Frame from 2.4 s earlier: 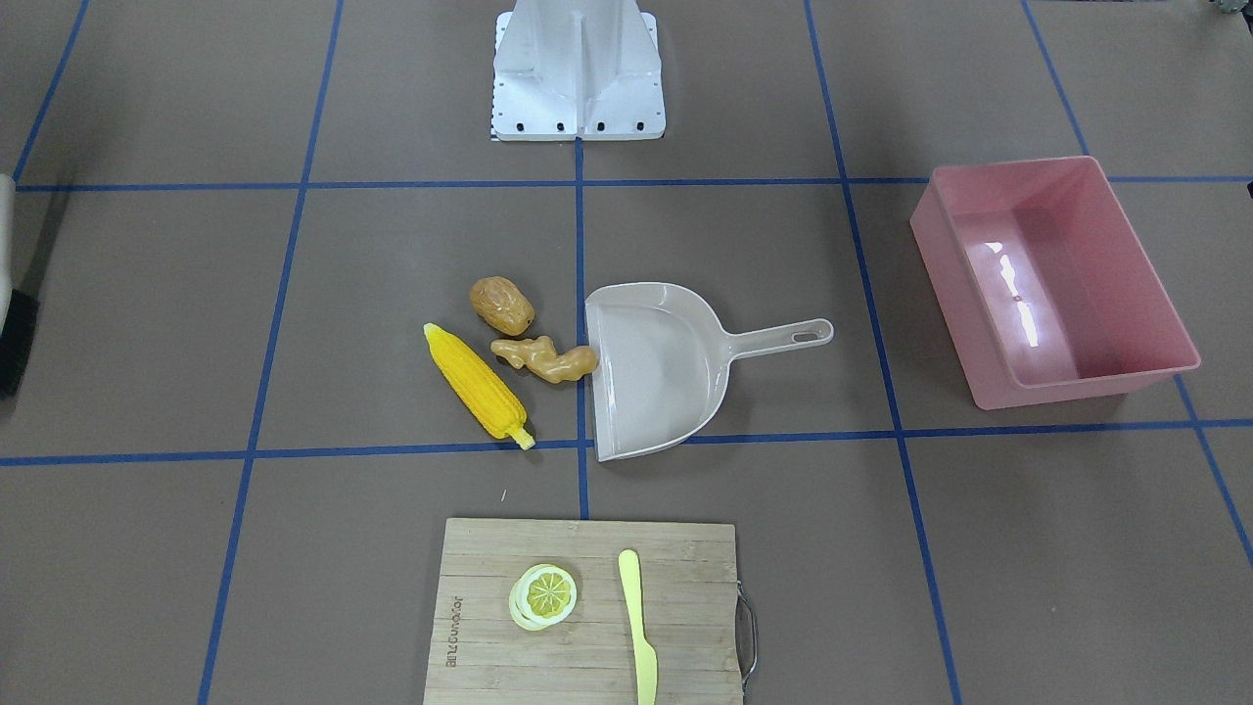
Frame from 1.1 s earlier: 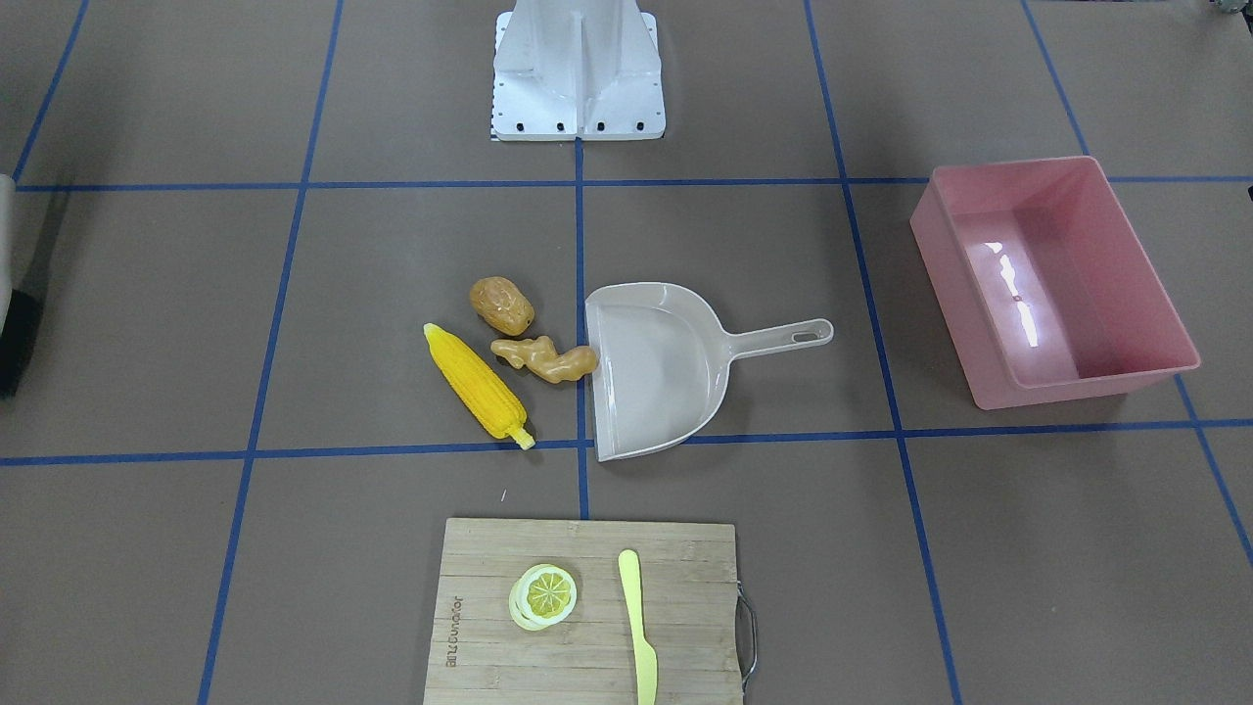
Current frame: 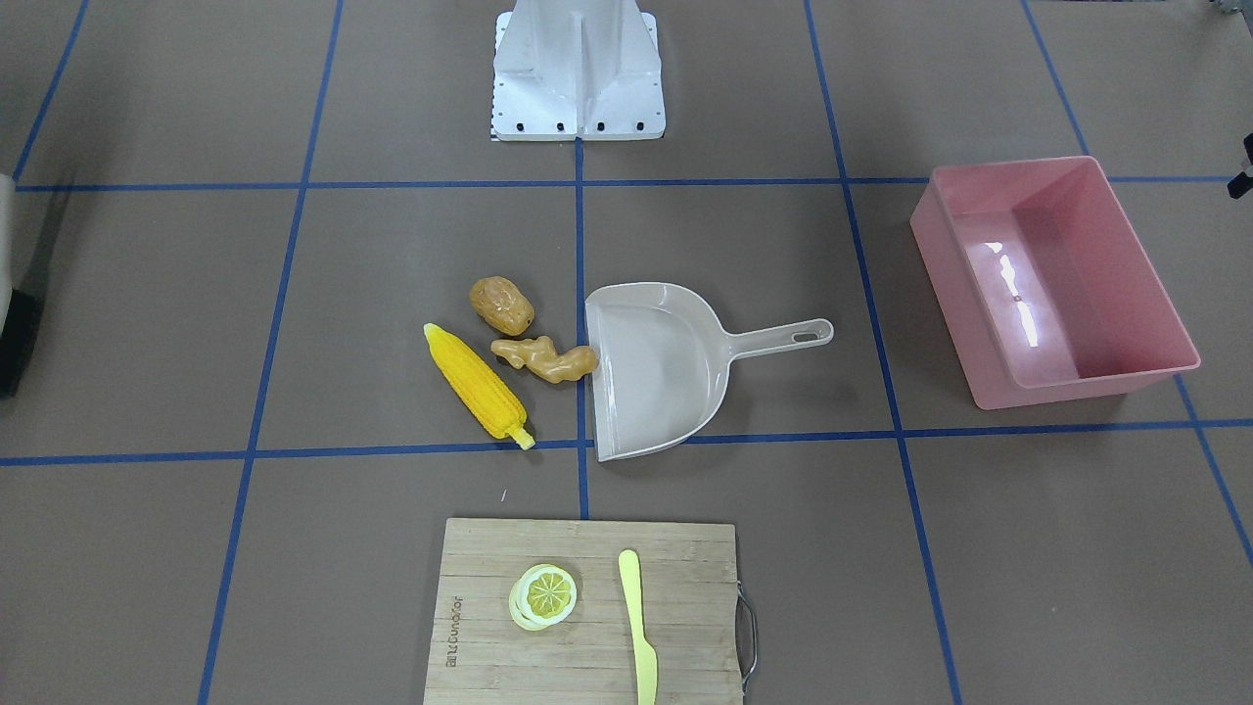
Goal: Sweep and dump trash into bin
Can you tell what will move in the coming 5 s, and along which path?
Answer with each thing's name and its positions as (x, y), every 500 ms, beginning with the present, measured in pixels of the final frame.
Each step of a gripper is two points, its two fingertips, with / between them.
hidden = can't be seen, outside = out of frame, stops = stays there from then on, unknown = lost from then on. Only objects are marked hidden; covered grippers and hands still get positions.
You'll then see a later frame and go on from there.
robot's left gripper: outside/(1231, 194) (1177, 249)/(1105, 201) (996, 282)/(938, 218) (880, 298)/(837, 230) (821, 342)/(791, 276) (787, 365)/(767, 302) (762, 363)/(745, 302) (754, 372)/(735, 312) (739, 377)/(720, 318) (735, 382)/(714, 324) (732, 385)/(711, 327)
robot's right gripper: outside outside outside outside outside outside outside outside (23, 228)/outside (23, 231)/outside (35, 232)/outside

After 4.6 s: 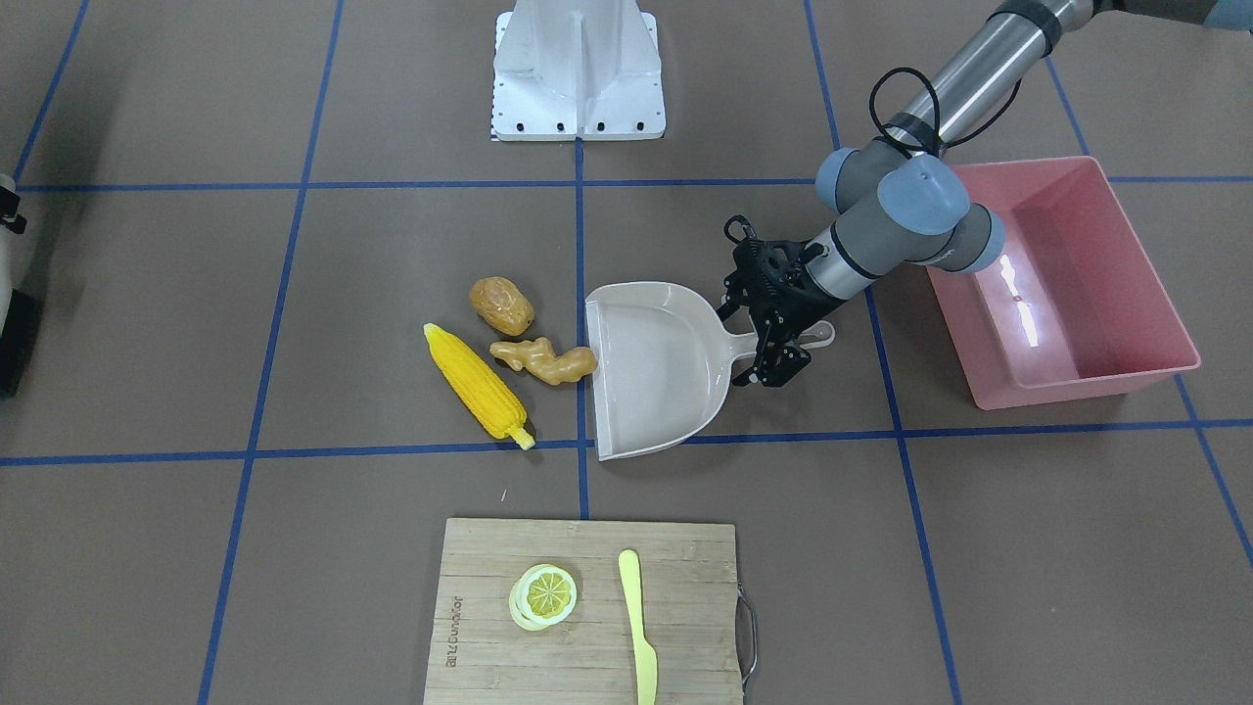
white brush with black bristles: (8, 298) (8, 298) (45, 287) (85, 275) (170, 275) (306, 290) (372, 293) (425, 294) (476, 295) (507, 292) (494, 296)
yellow corn cob: (478, 384) (478, 384) (478, 384) (478, 384) (478, 384) (478, 384) (489, 386) (503, 388) (517, 390) (531, 390) (534, 390)
tan ginger root: (544, 360) (544, 360) (544, 361) (543, 362) (542, 363) (541, 364) (544, 364) (548, 364) (554, 365) (570, 366) (572, 366)
brown potato: (501, 304) (501, 304) (501, 304) (501, 304) (501, 304) (501, 304) (507, 302) (514, 300) (524, 297) (544, 290) (544, 290)
robot's right gripper: (25, 231)/outside (35, 232)/outside (32, 227)/(13, 228) (77, 203)/(58, 205) (201, 183)/(181, 186) (320, 206)/(300, 209) (391, 214)/(372, 217) (446, 220)/(426, 222) (486, 214)/(467, 216) (516, 212)/(497, 214) (501, 215)/(481, 216)

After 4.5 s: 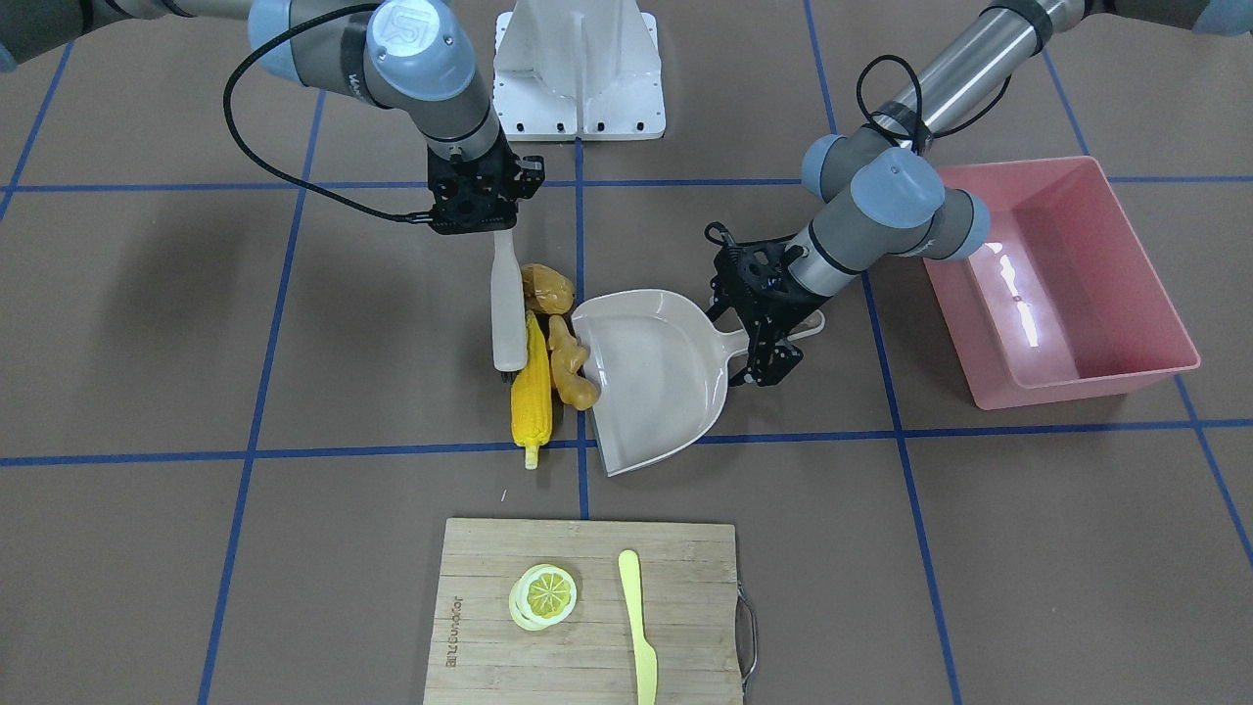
white dustpan: (662, 374) (662, 374) (662, 374) (662, 374) (662, 374) (663, 375) (663, 376) (665, 369) (669, 354) (672, 338) (678, 328)
white brush with black bristles: (507, 292) (495, 295) (483, 299) (484, 303) (517, 305) (538, 300) (559, 296) (557, 284) (530, 264) (503, 243) (493, 228)
yellow corn cob: (531, 390) (533, 390) (536, 391) (542, 392) (556, 394) (587, 396) (618, 398) (635, 391) (637, 374) (639, 357) (643, 345)
tan ginger root: (570, 366) (572, 366) (574, 366) (578, 366) (590, 364) (624, 363) (658, 363) (678, 357) (682, 345) (687, 333) (693, 325)
robot's left gripper: (730, 383)/(704, 326) (731, 384)/(705, 327) (732, 385)/(706, 328) (733, 385)/(706, 328) (732, 382)/(705, 325) (732, 382)/(705, 327) (726, 376)/(708, 338) (717, 361)/(715, 357) (719, 354)/(719, 353) (723, 335)/(723, 334) (740, 324)/(740, 323)
robot's right gripper: (516, 212)/(497, 213) (503, 214)/(483, 215) (467, 230)/(447, 232) (484, 220)/(465, 223) (522, 231)/(504, 234) (574, 234)/(555, 238) (595, 226)/(576, 229) (526, 185)/(505, 186) (512, 164)/(492, 162) (520, 147)/(501, 144) (527, 134)/(507, 130)

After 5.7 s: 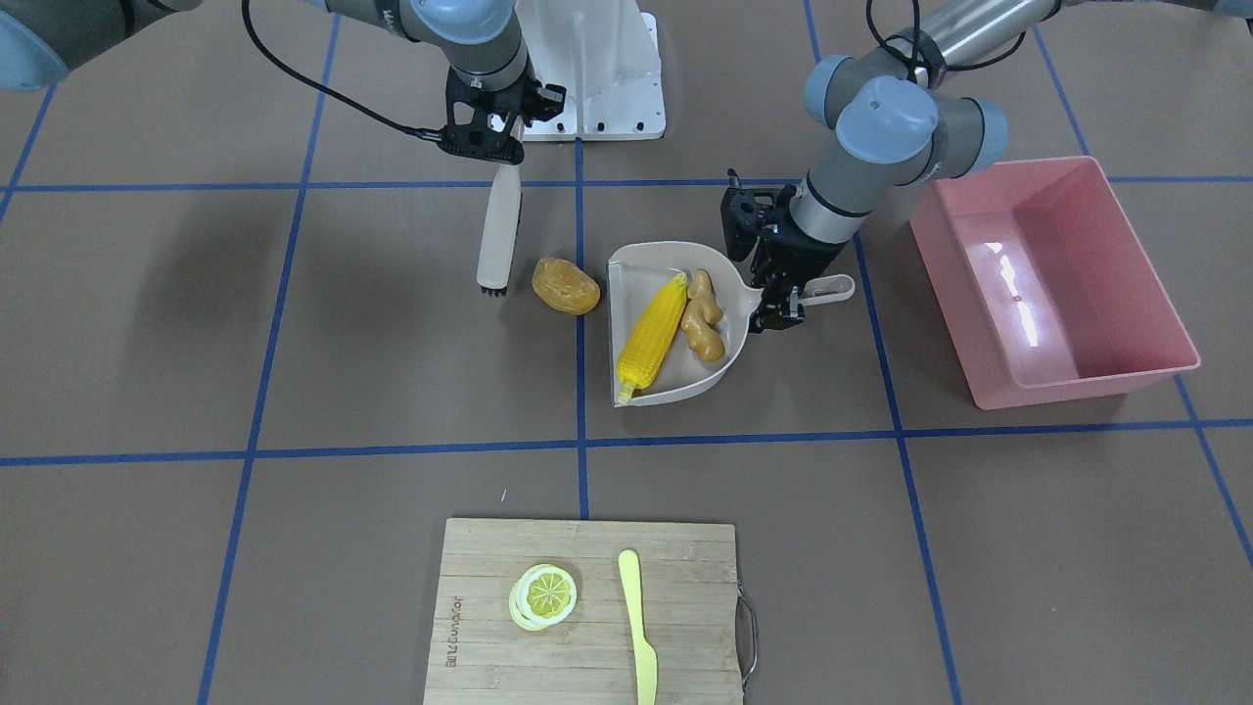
white dustpan: (691, 319) (686, 317) (685, 317) (685, 316) (683, 310) (678, 299) (672, 288) (742, 272) (891, 251) (1040, 230) (1114, 227)
white brush with black bristles: (501, 213) (518, 226) (554, 240) (593, 255) (584, 263) (522, 264) (460, 266) (429, 266) hidden hidden hidden
yellow corn cob: (650, 335) (646, 335) (646, 334) (646, 333) (644, 327) (639, 315) (635, 304) (711, 287) (872, 266) (1033, 246) (1063, 240)
tan ginger root: (703, 319) (697, 317) (696, 317) (695, 316) (693, 310) (688, 298) (684, 286) (757, 270) (912, 250) (1068, 230) (1080, 240)
brown potato: (566, 286) (566, 286) (593, 281) (623, 275) (635, 267) (628, 255) (620, 243) (684, 230) (821, 217) (958, 203) (983, 205)
robot's left gripper: (750, 322)/(750, 321) (743, 319)/(743, 318) (743, 317)/(742, 316) (742, 317)/(742, 316) (742, 317)/(742, 316) (739, 310)/(739, 309) (734, 289)/(733, 288) (766, 270)/(766, 269) (905, 264)/(905, 264) (1077, 214)/(1076, 213) (1204, 200)/(1203, 200)
robot's right gripper: (532, 123)/(513, 120) (554, 143)/(535, 140) (602, 151)/(583, 147) (630, 161)/(611, 157) (659, 174)/(639, 171) (628, 186)/(607, 182) (473, 165)/(451, 162) (310, 185)/(287, 185) (107, 197)/(83, 197) outside outside

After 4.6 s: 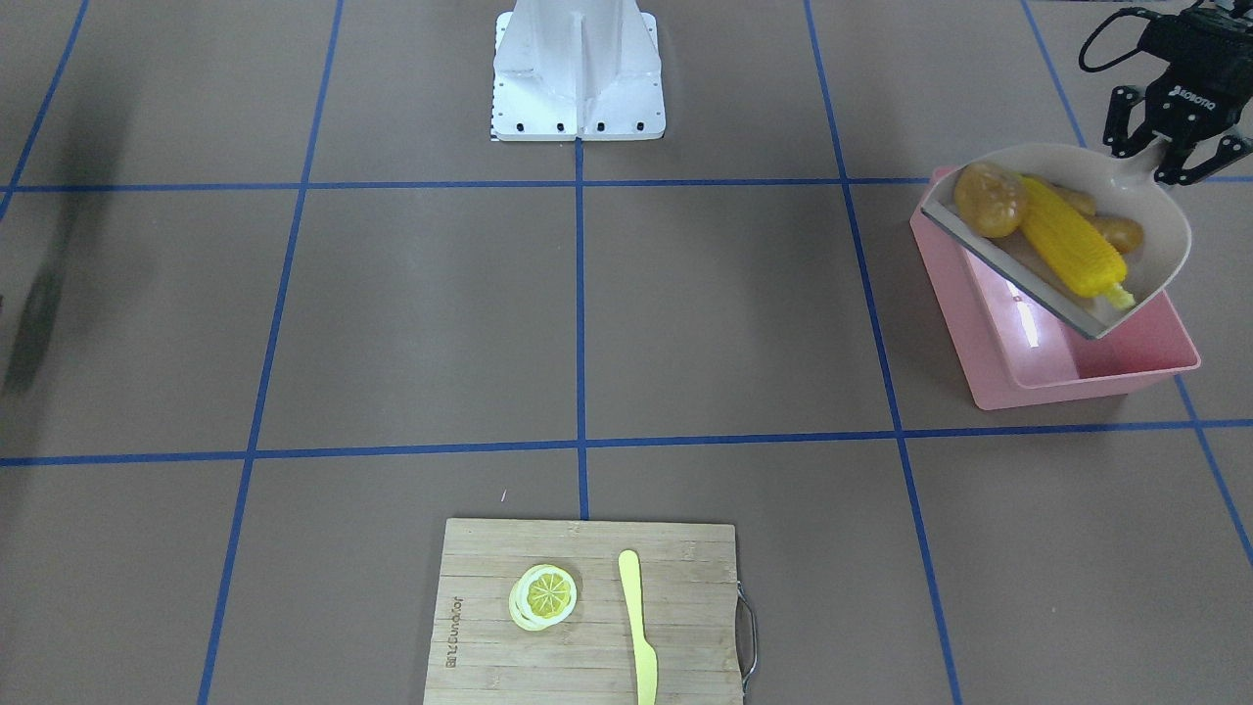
white dustpan: (1073, 225) (1126, 227) (1180, 230) (1210, 229) (1181, 220) (1105, 222) (957, 240) (822, 250) (734, 255) (693, 267) (672, 276)
yellow corn cob: (1069, 241) (1062, 239) (1055, 238) (1043, 239) (1019, 248) (1005, 252) stops
tan ginger root: (1102, 225) (1074, 245) (1046, 264) (1027, 291) (1033, 338) (1036, 366) stops
brown potato: (989, 200) (981, 206) (973, 213) (968, 219) stops
robot's left gripper: (1111, 204)/(1110, 203) (1219, 200)/(1218, 199) outside outside outside (1201, 213)/(1200, 213) (1039, 242)/(1039, 241) (875, 263)/(874, 263) (779, 266)/(779, 265) (737, 275)/(737, 274) (725, 283)/(725, 282)

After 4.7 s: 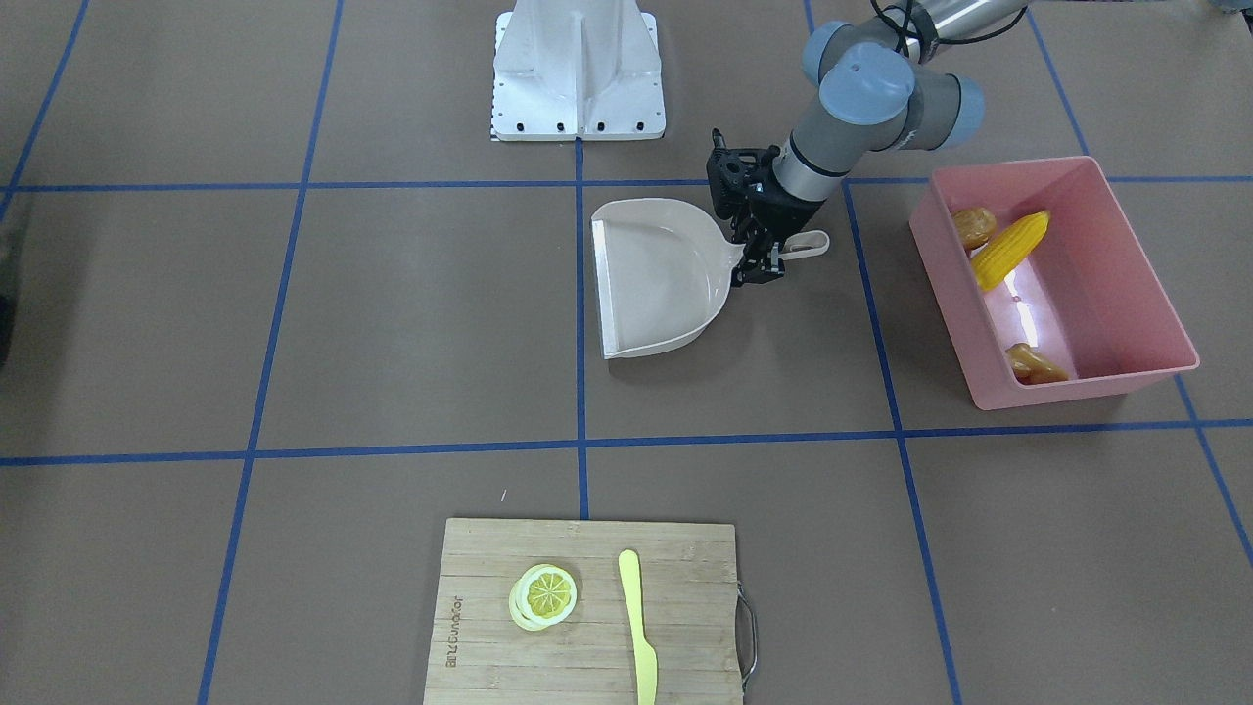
robot's left gripper: (729, 277)/(729, 276) (726, 287)/(726, 286) (727, 300)/(725, 283) (797, 301)/(781, 250) (966, 310)/(921, 262) (1189, 296)/(1100, 262) outside/(1205, 257) outside outside outside outside

